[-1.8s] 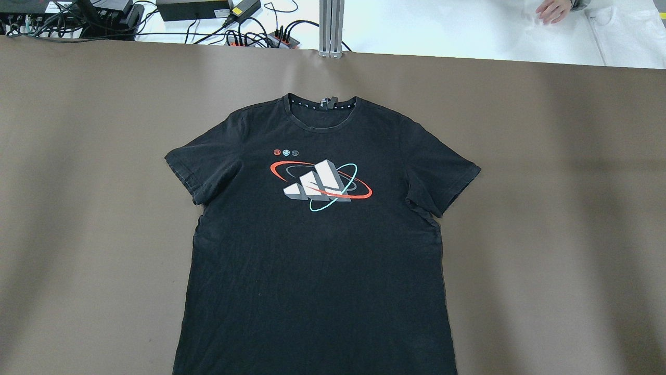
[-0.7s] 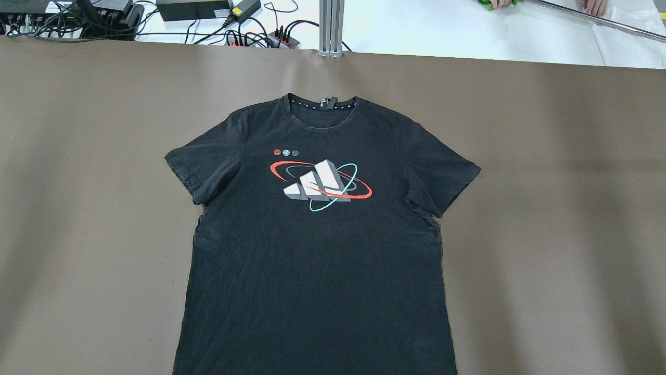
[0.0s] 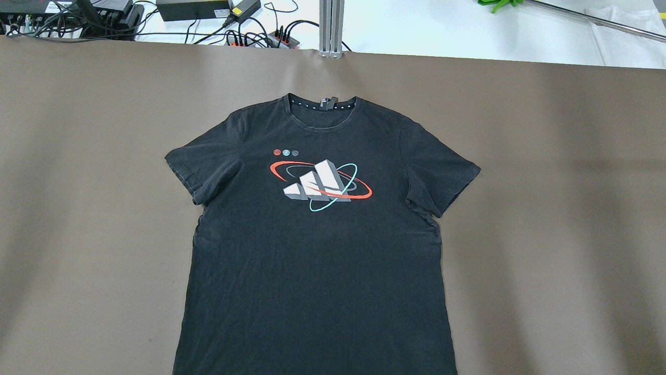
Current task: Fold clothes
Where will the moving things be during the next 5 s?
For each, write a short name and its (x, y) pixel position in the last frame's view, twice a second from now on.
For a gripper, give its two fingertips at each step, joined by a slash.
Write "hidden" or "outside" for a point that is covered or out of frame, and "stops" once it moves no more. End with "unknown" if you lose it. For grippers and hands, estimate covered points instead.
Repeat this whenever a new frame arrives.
robot's left gripper: outside outside outside outside (6, 101)/(46, 106) (56, 109)/(93, 110) (86, 113)/(122, 113) stops
robot's right gripper: outside outside outside (651, 142)/outside (564, 147)/(599, 137) (508, 152)/(540, 147) (473, 158)/(504, 156) (463, 165)/(493, 163) (458, 166)/(486, 164) (468, 165)/(469, 165) (458, 157)/(459, 157)

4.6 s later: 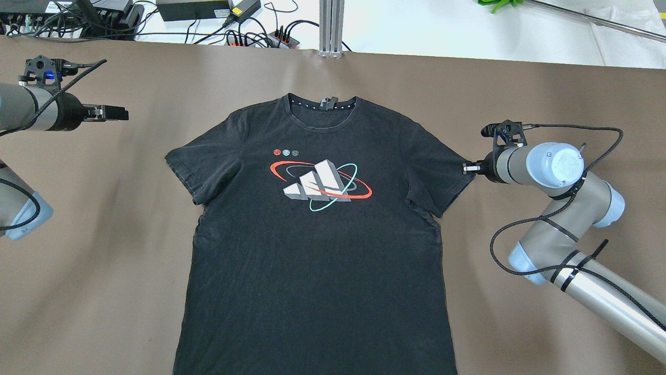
robot's left gripper: (89, 115)/(125, 115) (90, 114)/(126, 114) (91, 114)/(126, 114) (88, 114)/(124, 114) (85, 114)/(121, 114) (86, 114)/(122, 114) (87, 113)/(123, 113) (87, 113)/(123, 113) (96, 113)/(131, 112) (134, 140)/(167, 140) (151, 155)/(183, 158)
robot's right gripper: (467, 164)/(468, 164) (454, 154)/(455, 154) (427, 133)/(427, 133) (386, 134)/(386, 134) (371, 140)/(371, 140) (362, 133)/(362, 133) (359, 129)/(360, 129) (347, 125)/(372, 128) (343, 123)/(375, 129) (346, 125)/(378, 131) (348, 126)/(380, 131)

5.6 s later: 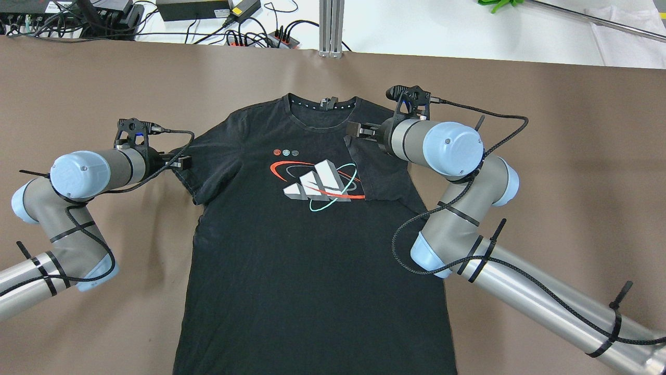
robot's left gripper: (159, 155)/(189, 158) (174, 152)/(183, 153) (182, 144)/(184, 144) (224, 131)/(225, 131) (267, 115)/(269, 115) (274, 113)/(275, 113) (262, 107)/(288, 105) (229, 122)/(266, 118) (197, 169)/(233, 158) (179, 201)/(215, 185) (153, 211)/(190, 195)
robot's right gripper: (350, 127)/(382, 132) (352, 128)/(384, 134) (353, 129)/(385, 134) (360, 133)/(392, 138) (365, 135)/(397, 141) (368, 137)/(400, 142) (368, 137)/(400, 142) (365, 153)/(396, 157) (392, 201)/(424, 205) (432, 252)/(464, 258) (440, 320)/(470, 326)

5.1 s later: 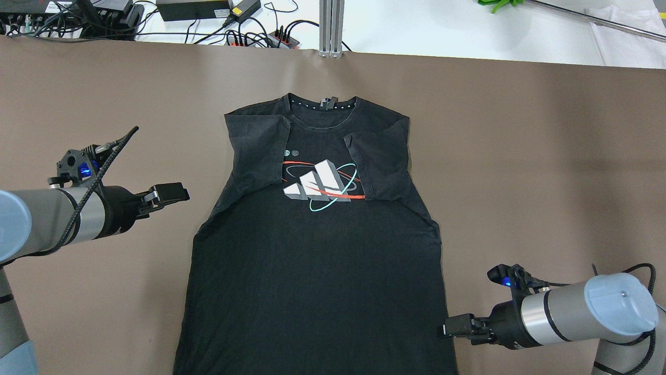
robot's left gripper: (151, 211)/(188, 194) (144, 212)/(181, 196) (142, 213)/(179, 197) (142, 213)/(179, 197) (143, 214)/(180, 199) (162, 253)/(199, 237) (161, 310)/(198, 297) (160, 358)/(196, 346) (157, 373)/(194, 363) outside outside
robot's right gripper: (438, 329)/(469, 335) (435, 365)/(467, 370) outside outside outside (433, 373)/(434, 374) (431, 367)/(432, 367) (431, 360)/(432, 360) stops

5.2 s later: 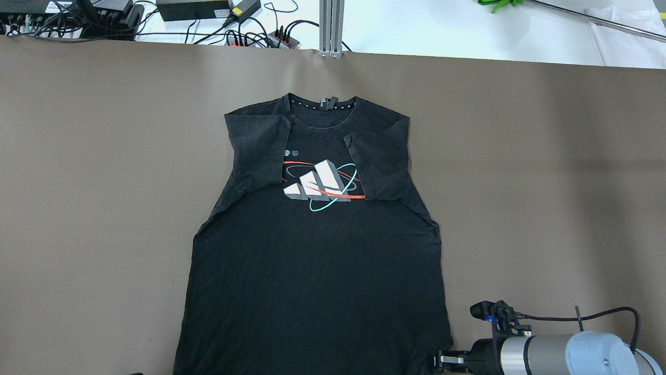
black printed T-shirt: (317, 248) (317, 248) (317, 248) (317, 248) (314, 248) (312, 259) (314, 266) (317, 269) (321, 263) (322, 247) (321, 234)
robot's left gripper: outside outside outside outside (179, 363)/(180, 363) (167, 372)/(168, 372) outside outside (190, 309)/(191, 308) (186, 244)/(187, 243) (191, 199)/(192, 199)
robot's right gripper: (428, 359)/(429, 359) (427, 359)/(428, 359) (426, 359)/(427, 359) (425, 359)/(426, 360) (419, 371)/(420, 371) outside outside outside (448, 320)/(449, 320) (447, 268)/(447, 269) (451, 222)/(452, 222)

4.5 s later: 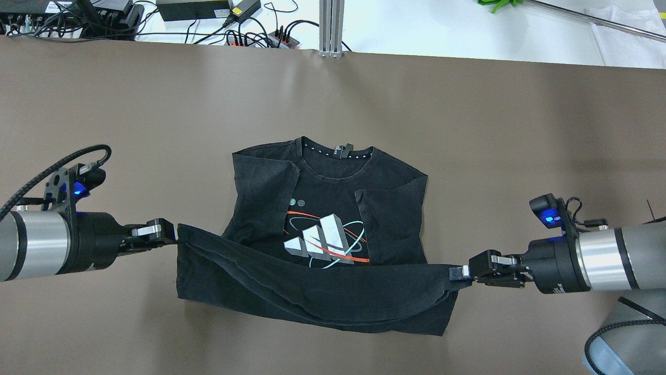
black printed T-shirt: (322, 247) (321, 234) (321, 225) (327, 219) stops
robot's left gripper: (186, 244)/(187, 243) (191, 199)/(192, 199) (188, 168)/(189, 168) (186, 151)/(187, 151) (196, 143)/(197, 143) (193, 143)/(194, 143) (194, 142)/(197, 140) (177, 144)/(206, 129) (174, 143)/(207, 127) stops
robot's right gripper: (447, 268)/(447, 268) (451, 222)/(452, 222) (457, 199)/(458, 199) (474, 176)/(475, 177) (456, 159)/(457, 159) (450, 152)/(451, 152) (443, 147)/(449, 151) (437, 143)/(461, 158) (420, 197)/(448, 212) (423, 247)/(453, 261) (411, 268)/(441, 279)

